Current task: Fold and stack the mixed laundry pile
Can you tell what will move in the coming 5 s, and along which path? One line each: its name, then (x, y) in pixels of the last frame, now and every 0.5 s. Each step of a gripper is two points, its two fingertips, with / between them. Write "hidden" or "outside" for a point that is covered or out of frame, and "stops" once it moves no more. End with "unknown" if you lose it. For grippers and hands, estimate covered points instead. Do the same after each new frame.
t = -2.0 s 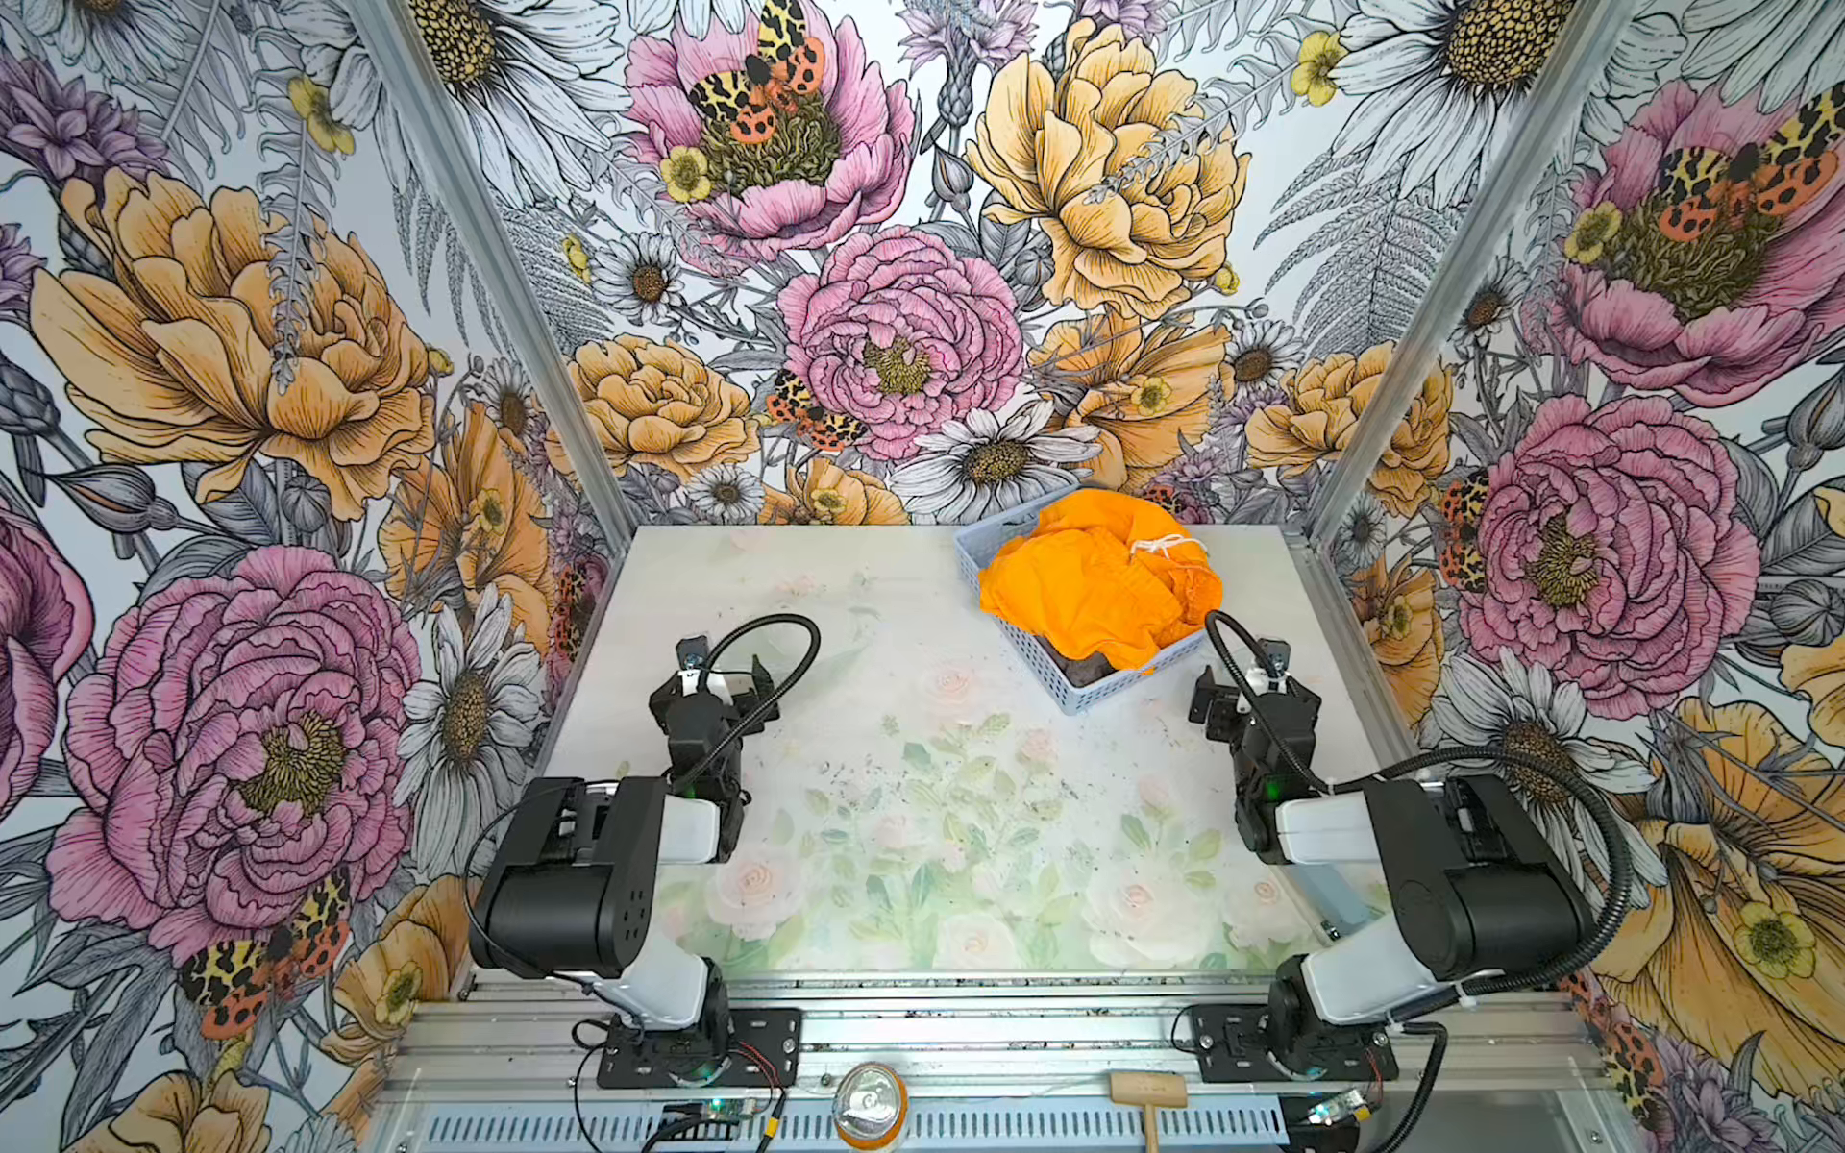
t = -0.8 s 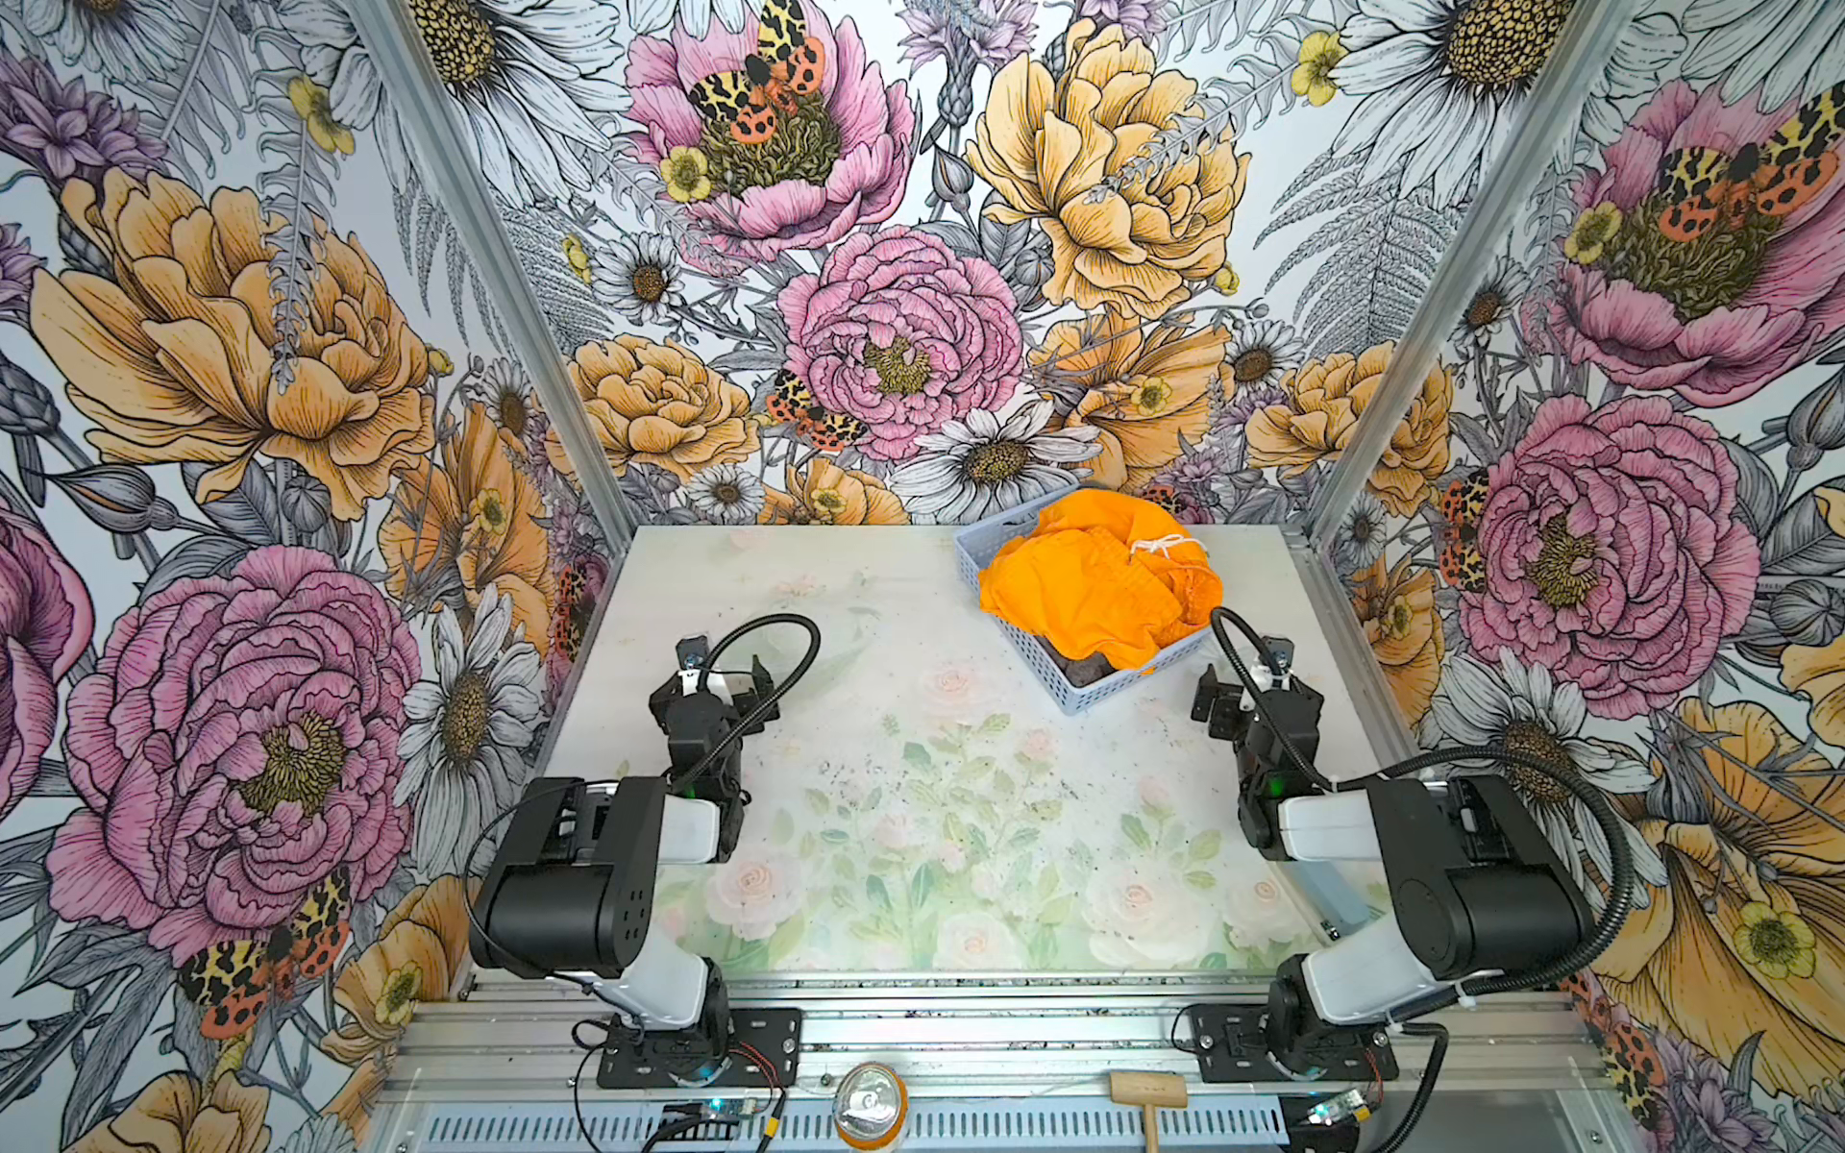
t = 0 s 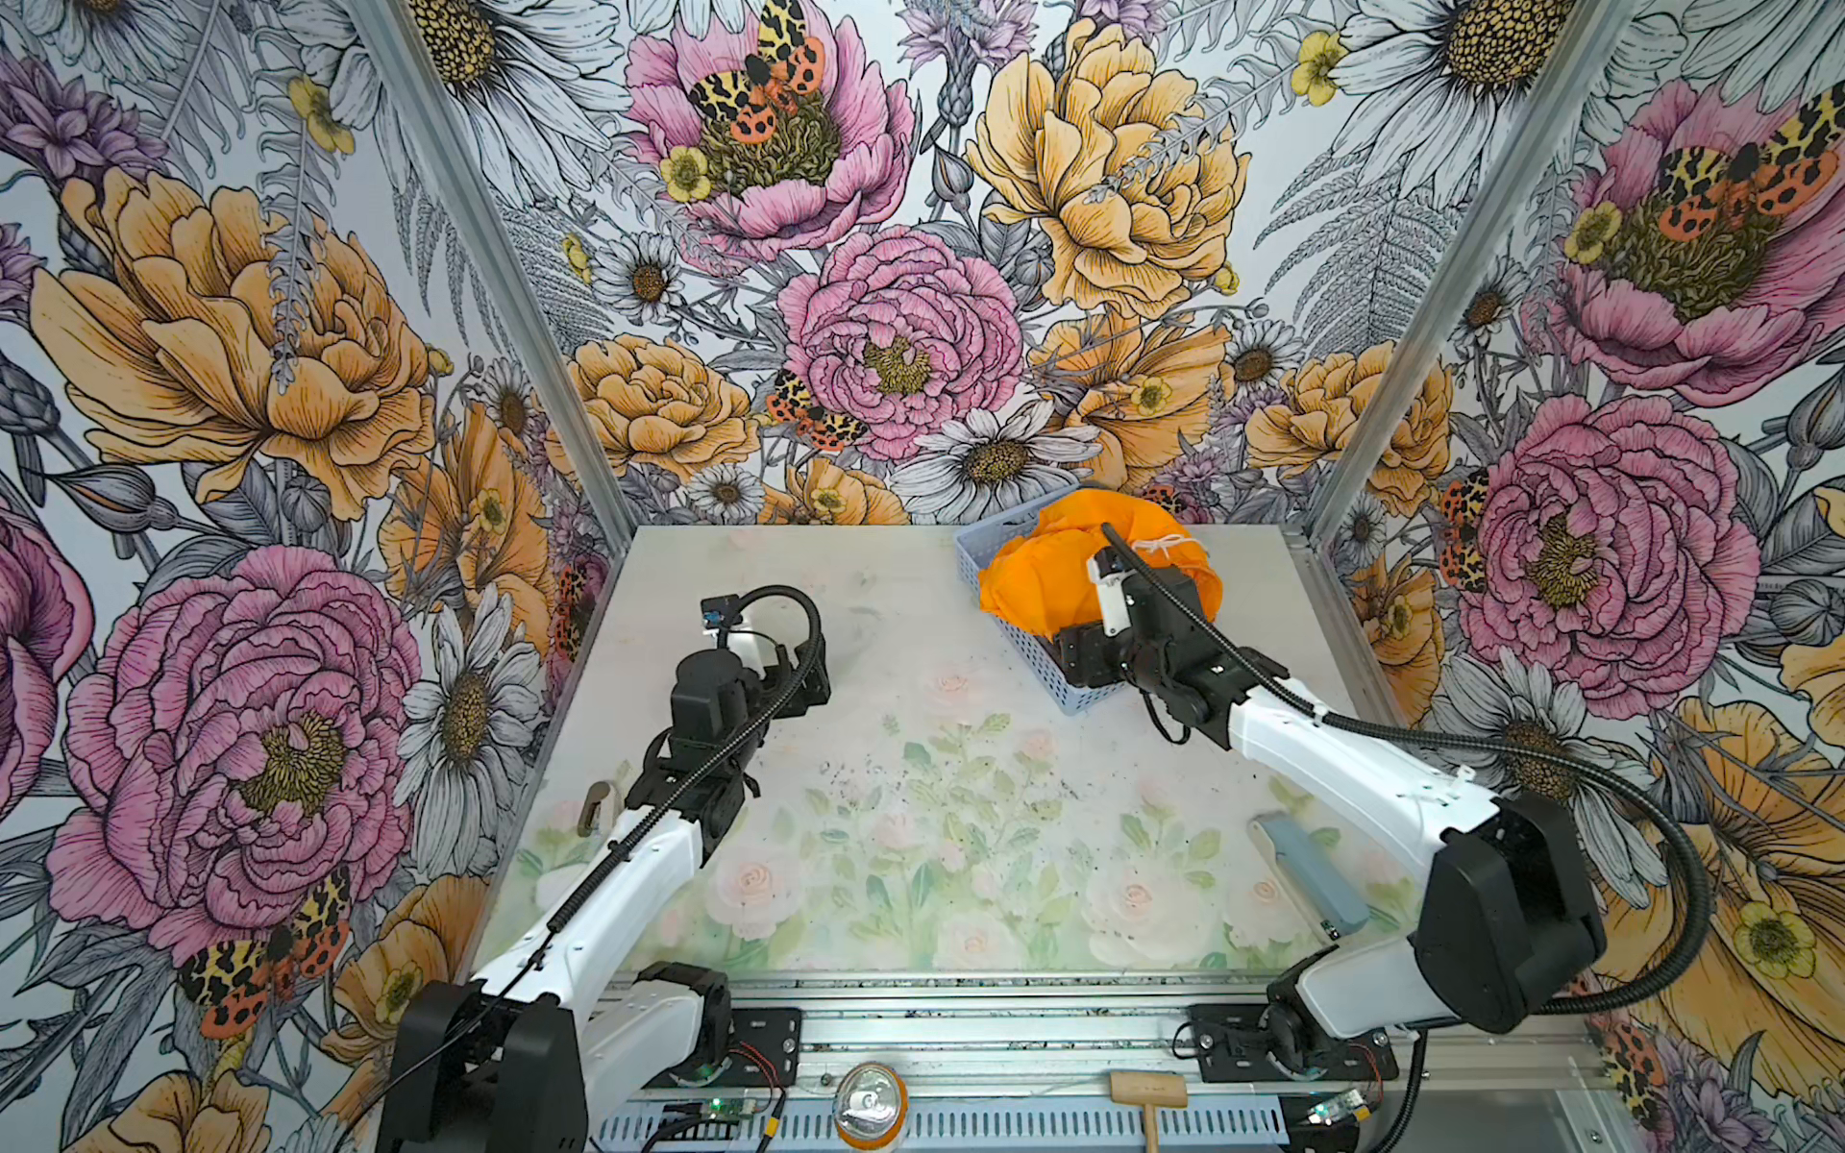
orange shorts: (1098, 576) (1098, 576) (1098, 576) (1135, 576) (1227, 571) (1255, 568) (1250, 570) (1248, 571) (1249, 567) (1253, 519) (1160, 483)
light blue plastic basket: (1084, 600) (1084, 600) (1084, 600) (1118, 602) (1213, 594) (1246, 586) stops
robot's right gripper: (1059, 638)/(1115, 626) (1020, 665)/(1058, 656) (1029, 673)/(1052, 668) (1069, 665)/(1071, 665) (1151, 647)/(1153, 646) (1175, 633)/(1177, 633) (1180, 603)/(1229, 604) (1266, 573)/(1318, 590) (1273, 583)/(1273, 583) (1285, 443)/(1285, 443) (1216, 307)/(1216, 307)

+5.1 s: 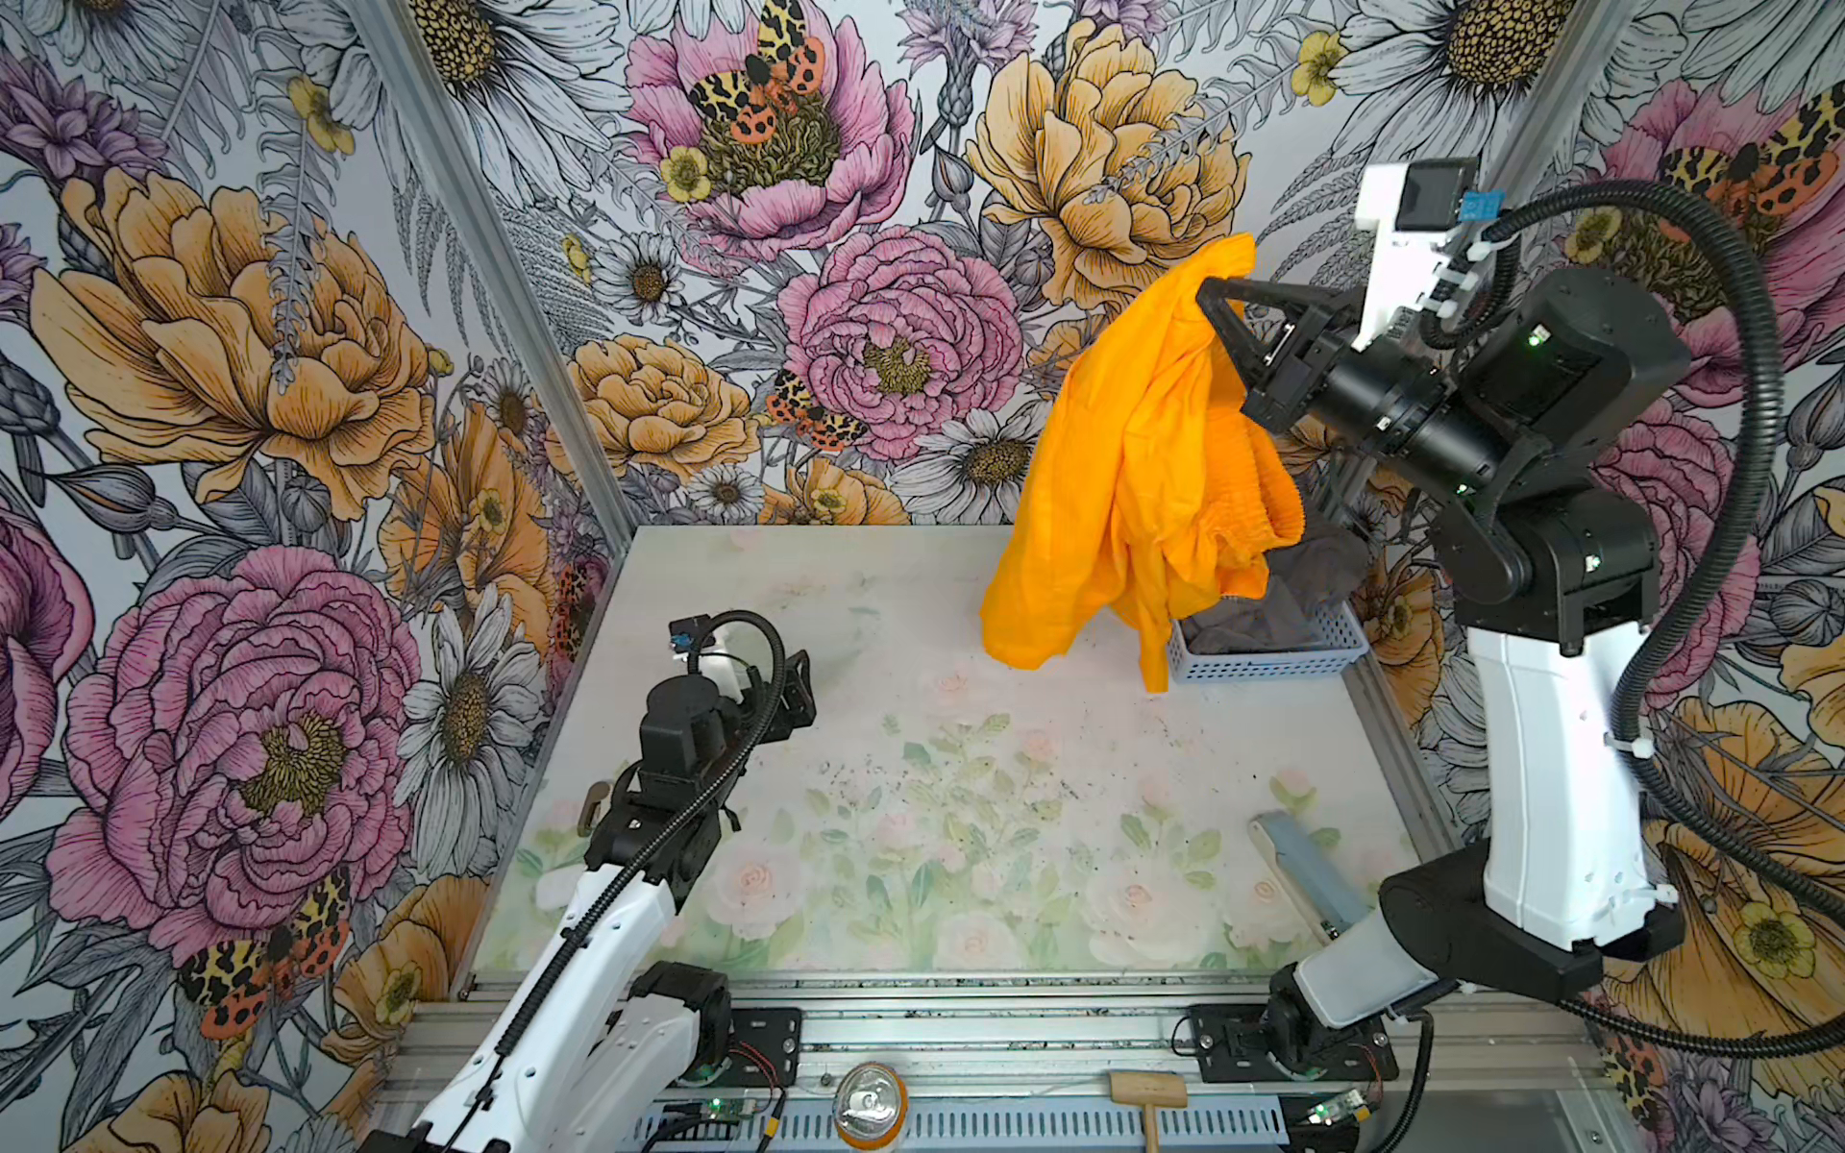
orange shorts: (1147, 478) (891, 703) (925, 767) (922, 767) (962, 762) (1060, 743) (1068, 751) (1041, 791) stops
robot's left gripper: (733, 670)/(805, 657) (624, 695)/(704, 657) (655, 694)/(732, 661) (673, 687)/(749, 658) (677, 684)/(752, 655) (723, 681)/(795, 660) (733, 675)/(806, 655) (727, 679)/(800, 659) (772, 752)/(825, 734) (824, 766)/(846, 759) (829, 738)/(830, 738)
robot's right gripper: (1203, 290)/(1203, 290) (973, 402)/(973, 402) (1010, 547)/(1052, 550) (917, 808)/(974, 781) (995, 801)/(995, 801) (1088, 665)/(1125, 655) (983, 617)/(1024, 608) (916, 716)/(920, 713) (973, 694)/(999, 675) (1050, 753)/(1083, 742) (1145, 818)/(1187, 828)

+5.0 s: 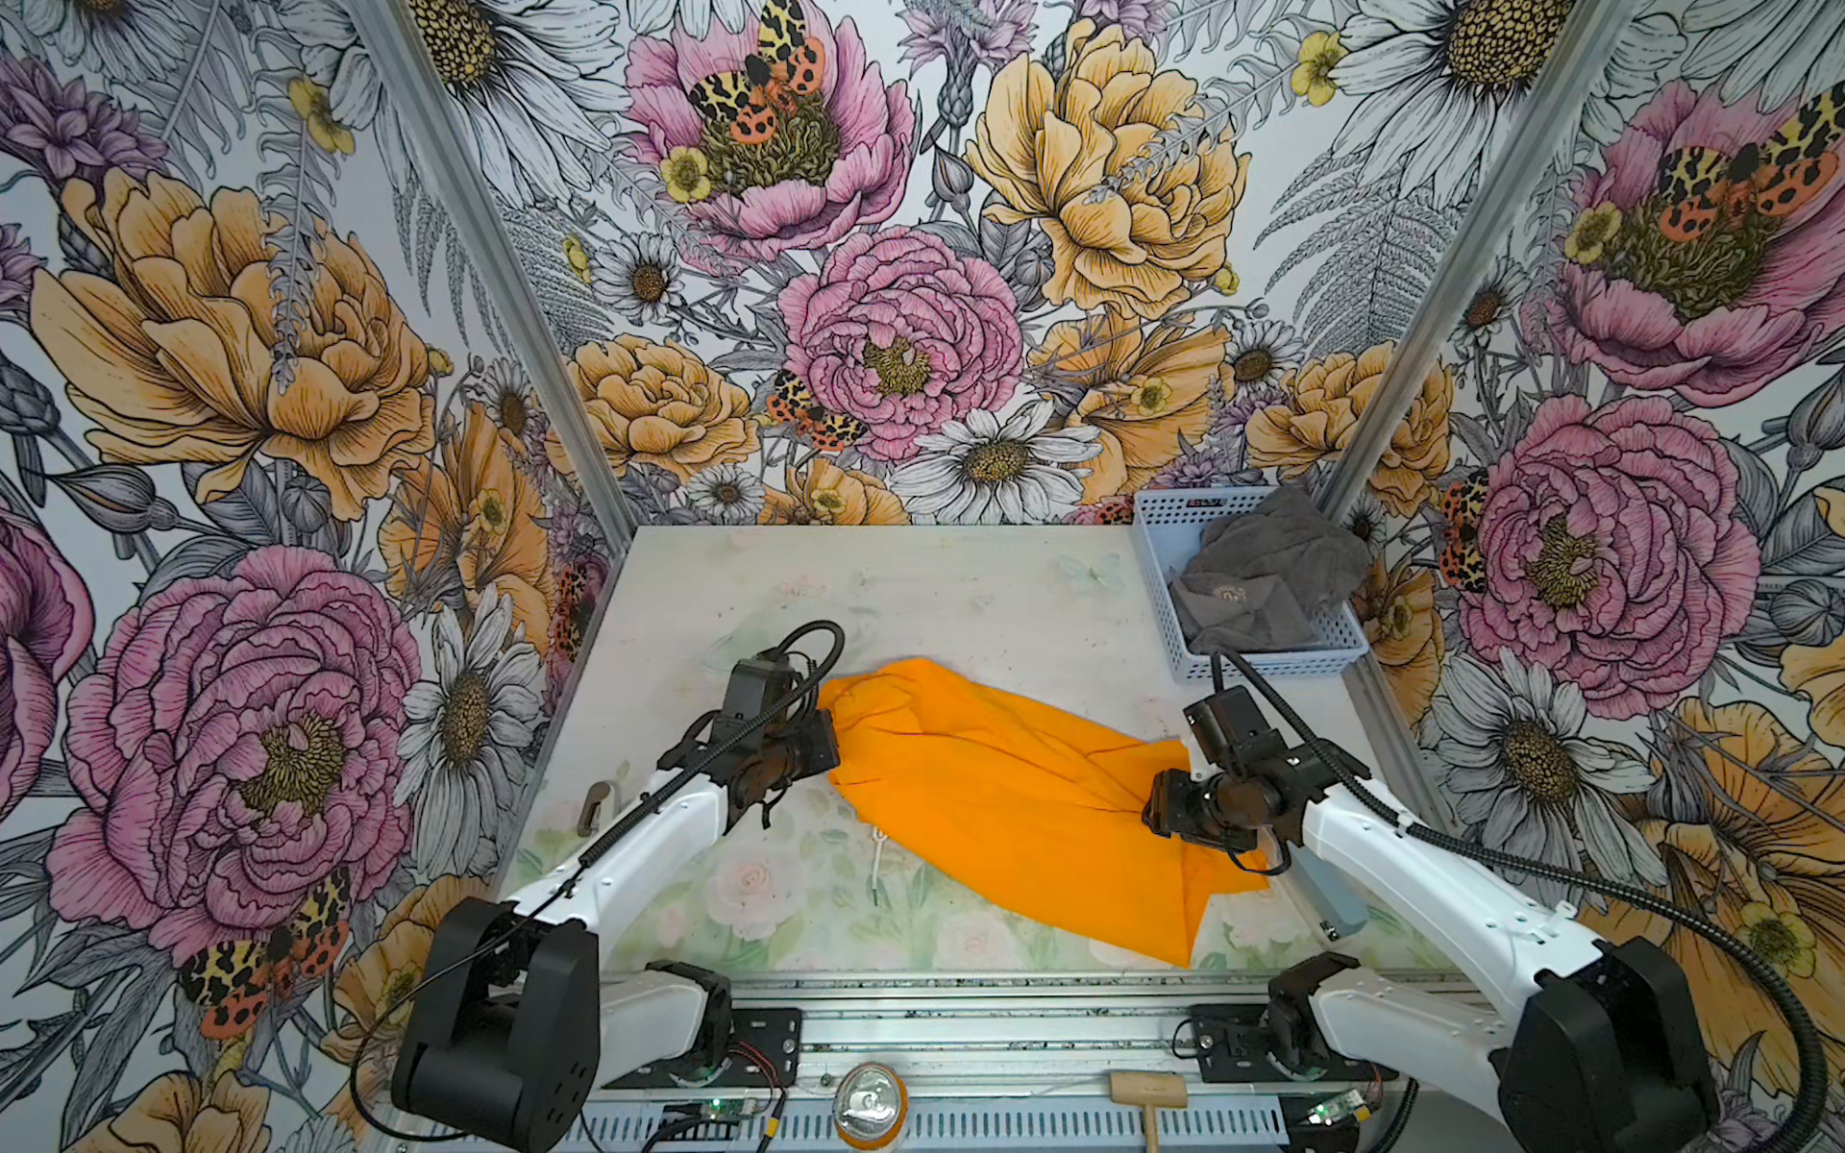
orange shorts: (1041, 798) (1038, 798) (1035, 787) (1021, 612) (1014, 545) (985, 564) (952, 606) (967, 508) (957, 538) (948, 653) (929, 717)
robot's left gripper: (830, 740)/(831, 740) (826, 736)/(827, 736) (822, 702)/(822, 702) (779, 510)/(779, 510) (720, 445)/(720, 445) (689, 404)/(689, 404) (748, 450)/(748, 450) (677, 405)/(678, 405) (629, 339)/(629, 339) (770, 482)/(770, 482) (787, 571)/(806, 563)
robot's right gripper: (1145, 818)/(1186, 828) (1147, 838)/(1166, 844) (1152, 756)/(1152, 756) (1238, 444)/(1238, 444) (1317, 352)/(1317, 352) (1320, 302)/(1320, 302) (1163, 366)/(1163, 366) (1265, 294)/(1265, 294) (1322, 240)/(1322, 240) (1133, 425)/(1133, 425) (1089, 532)/(1089, 532)

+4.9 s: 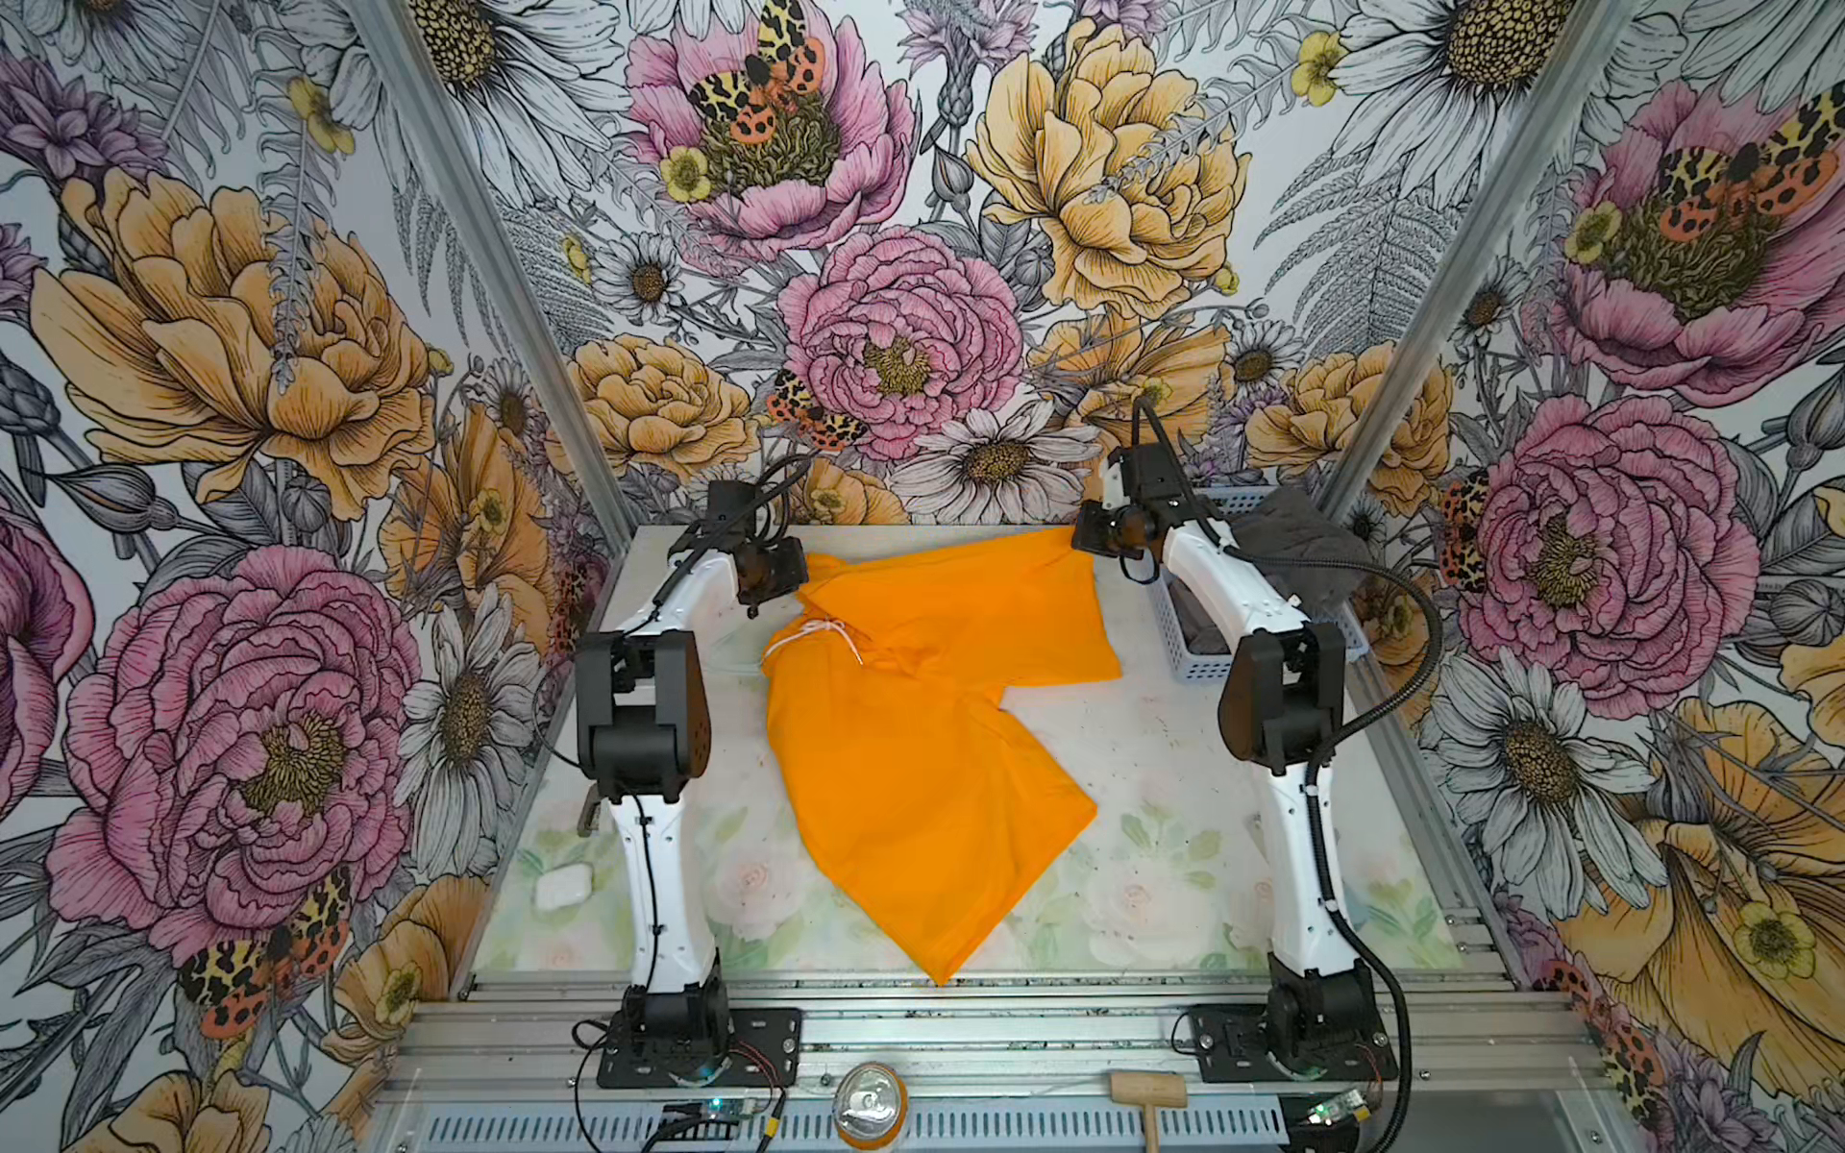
orange shorts: (925, 718) (943, 714) (954, 712) (946, 724) (938, 733) (933, 734) (928, 735) (931, 733) (959, 728) (987, 710) (992, 706)
robot's left gripper: (798, 573)/(799, 573) (722, 562)/(778, 538) (766, 638)/(817, 620) (790, 671)/(791, 671) (731, 714)/(732, 714) (715, 714)/(739, 700) (716, 720)/(741, 706) (717, 720)/(742, 706) (729, 719)/(755, 706) (779, 754)/(805, 744) (788, 777)/(817, 766)
robot's right gripper: (1084, 531)/(1084, 531) (1135, 487)/(1158, 495) (1107, 565)/(1141, 575) (1125, 686)/(1163, 696) (1105, 643)/(1141, 652) (1100, 780)/(1137, 791) (1090, 776)/(1111, 785) (1107, 773)/(1107, 773) (1152, 731)/(1152, 731) (1164, 670)/(1168, 672) (1170, 763)/(1192, 772)

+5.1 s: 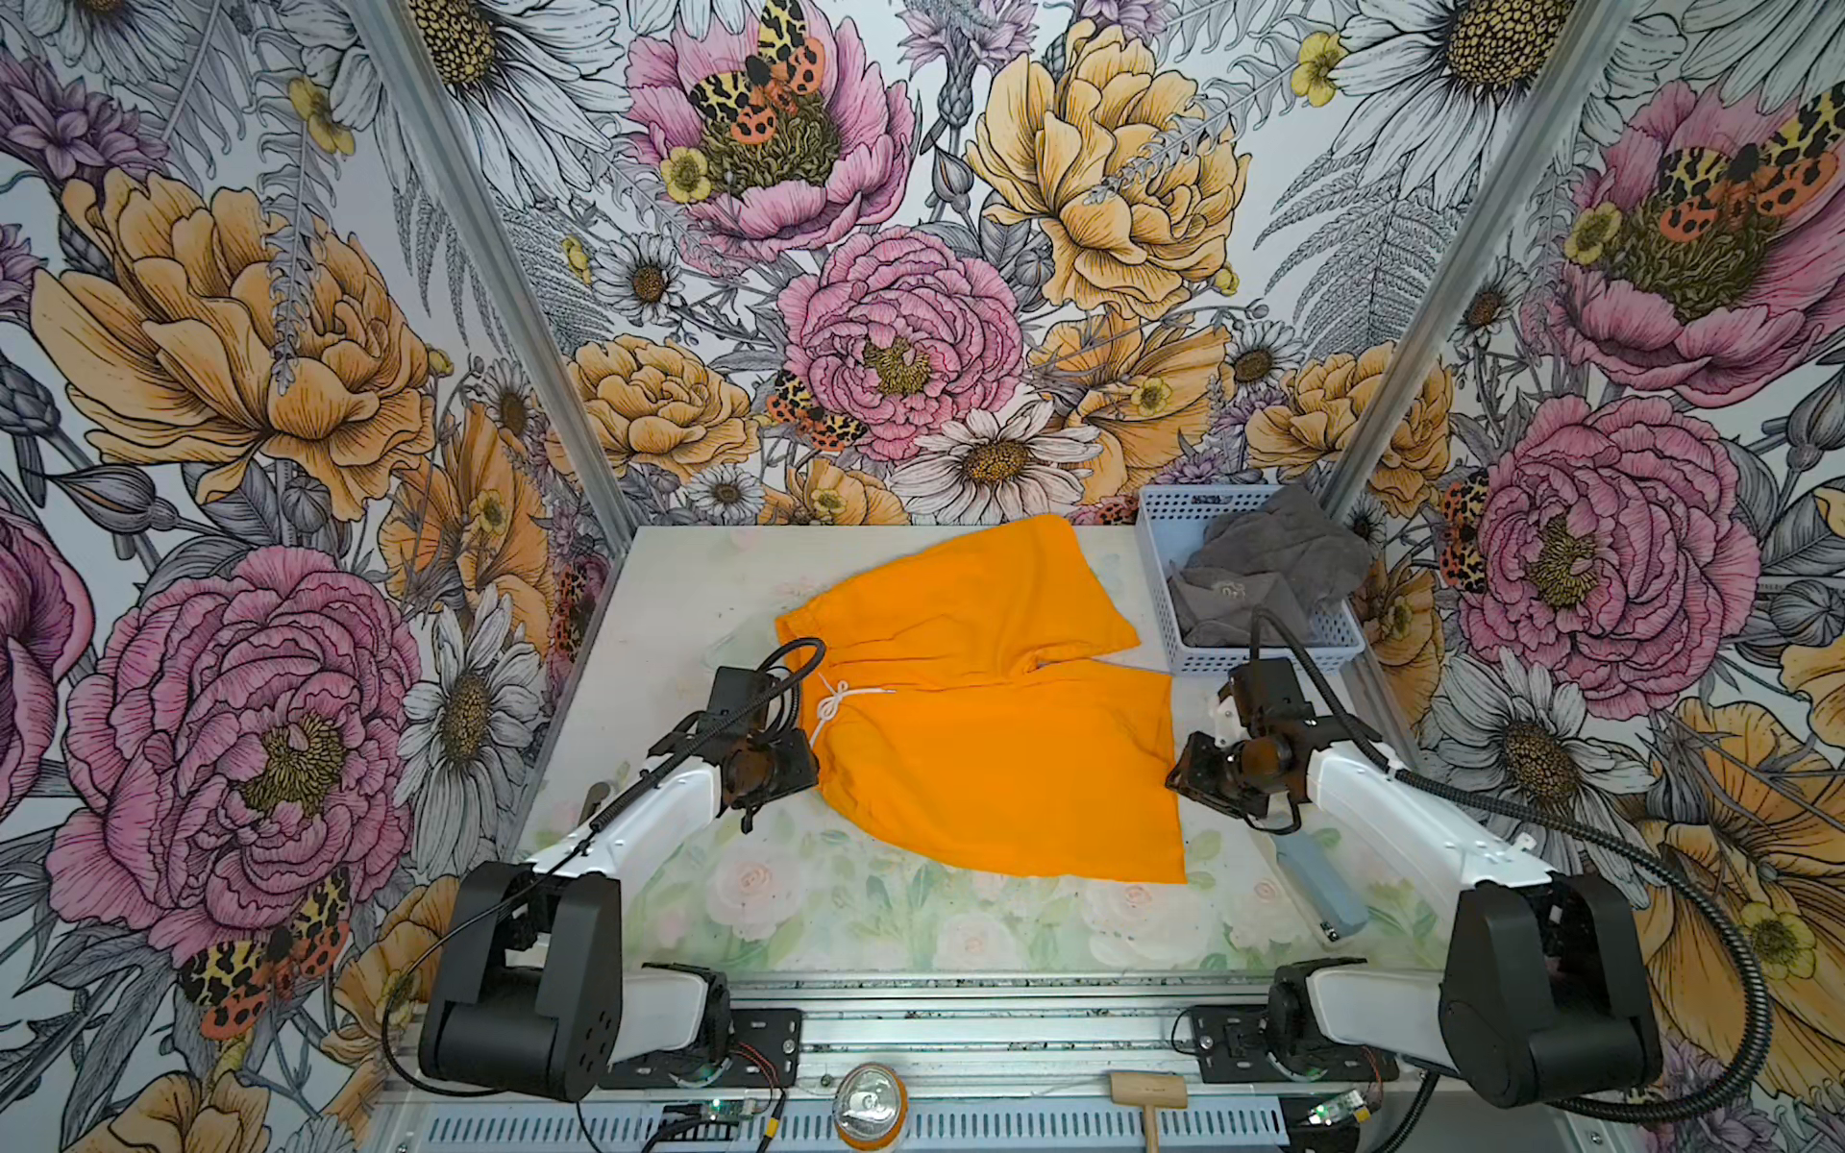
orange shorts: (992, 706) (992, 706) (992, 706) (991, 706) (980, 698) (978, 712) (982, 722) (973, 714) (958, 705) (950, 703) (947, 692)
robot's left gripper: (789, 775)/(818, 765) (802, 782)/(823, 775) (808, 779)/(809, 778) (807, 781)/(808, 780) (795, 758)/(796, 758) (779, 783)/(781, 782) (799, 822)/(800, 822) (785, 841)/(786, 840) (763, 801)/(764, 799) (766, 785)/(767, 784) (762, 780)/(762, 779)
robot's right gripper: (1169, 783)/(1191, 793) (1161, 812)/(1183, 822) (1159, 849)/(1182, 860) (1165, 865)/(1167, 866) (1173, 808)/(1173, 808) (1220, 761)/(1220, 761) (1247, 693)/(1247, 693) (1124, 560)/(1124, 560) (1066, 523)/(1066, 523) (1042, 511)/(1042, 511) (1017, 493)/(1017, 493)

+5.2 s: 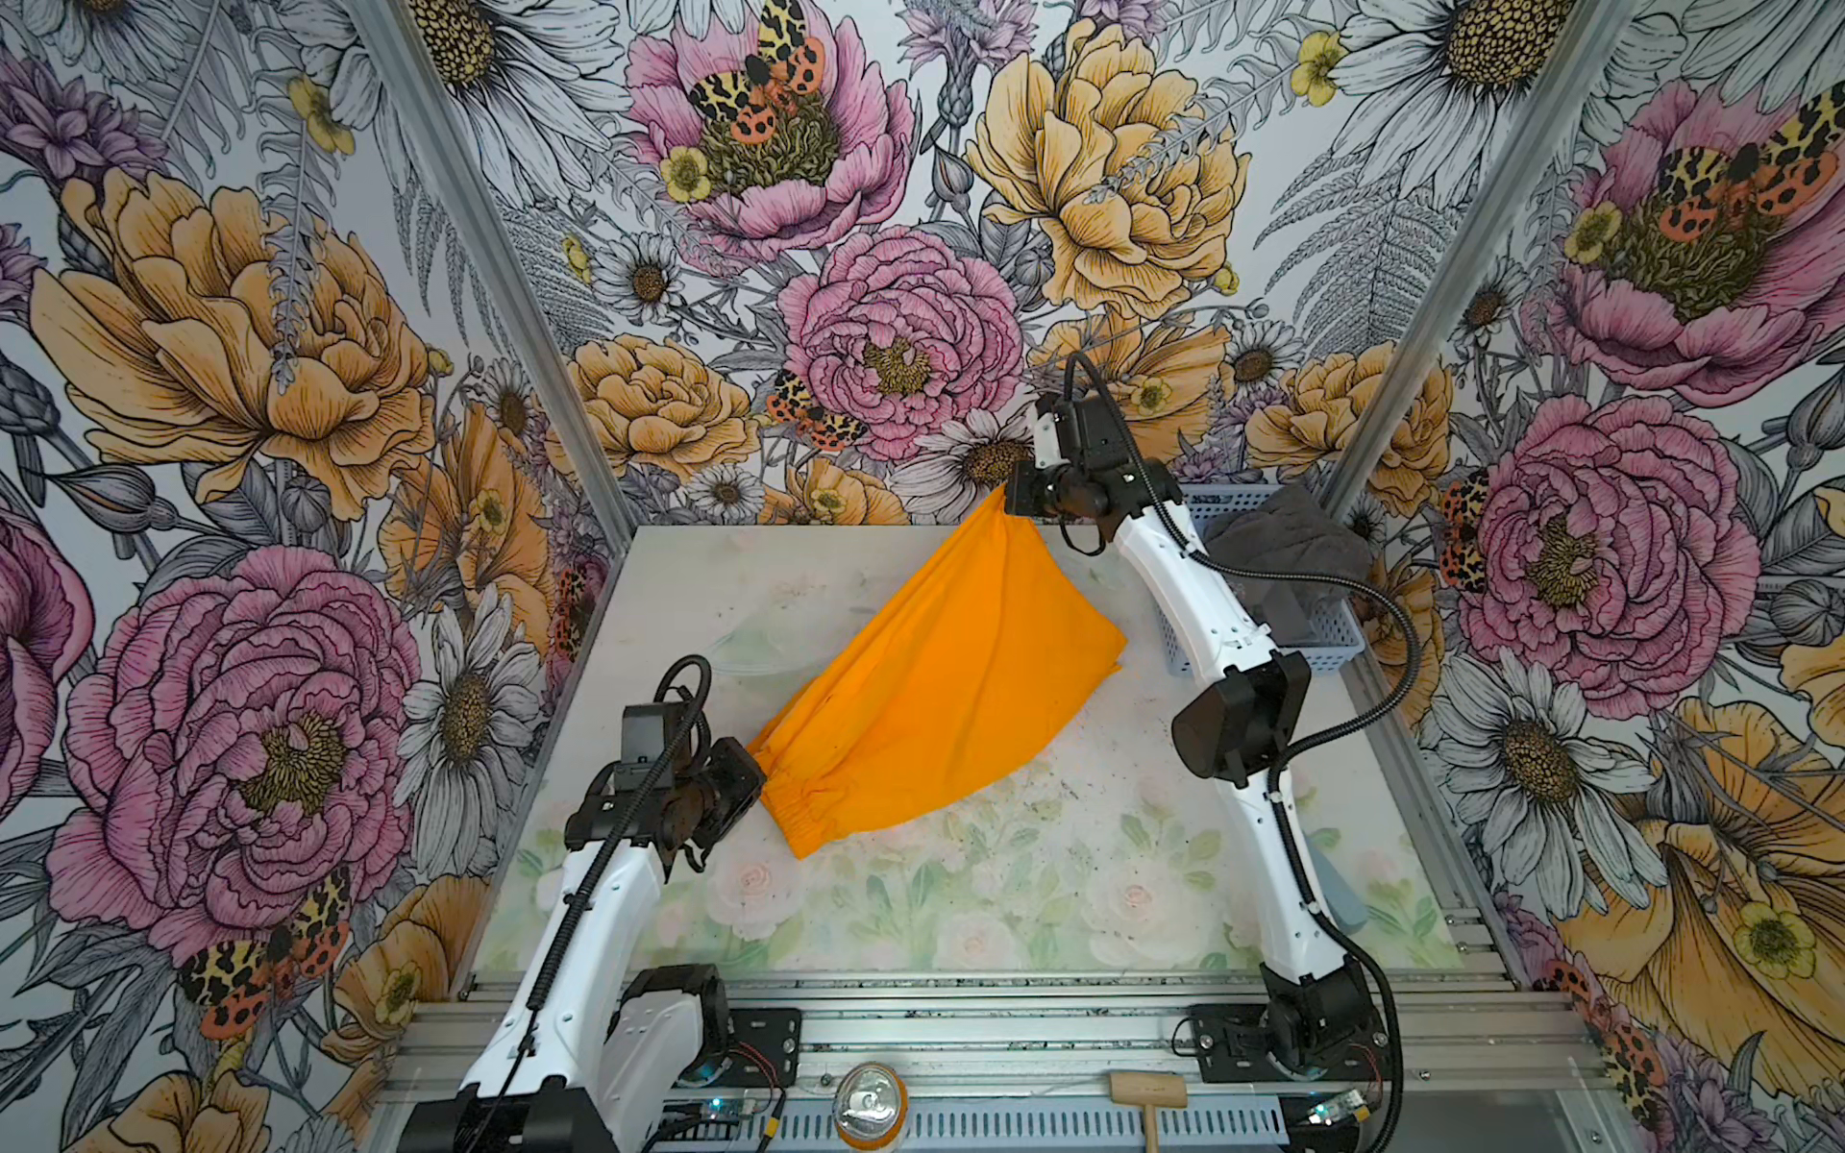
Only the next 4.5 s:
orange shorts: (946, 686) (946, 688) (949, 682) (942, 691) (932, 694) (925, 693) (922, 696) (922, 697) (929, 710) (933, 723)
robot's left gripper: (760, 778)/(761, 777) (758, 778)/(759, 777) (759, 783)/(760, 782) (758, 782)/(759, 781) (742, 763)/(743, 762) (736, 759)/(738, 757) (688, 768)/(724, 722) (729, 750)/(770, 715) (737, 731)/(777, 706) (737, 715)/(781, 691)
robot's right gripper: (1013, 487)/(1013, 487) (1008, 501)/(1008, 501) (1036, 474)/(1036, 474) (1034, 487)/(1034, 487) (1016, 509)/(1016, 509) (1002, 527)/(1007, 527) (1023, 550)/(1048, 554) (1056, 641)/(1083, 640) (1083, 696)/(1107, 695) (1111, 739)/(1142, 740)

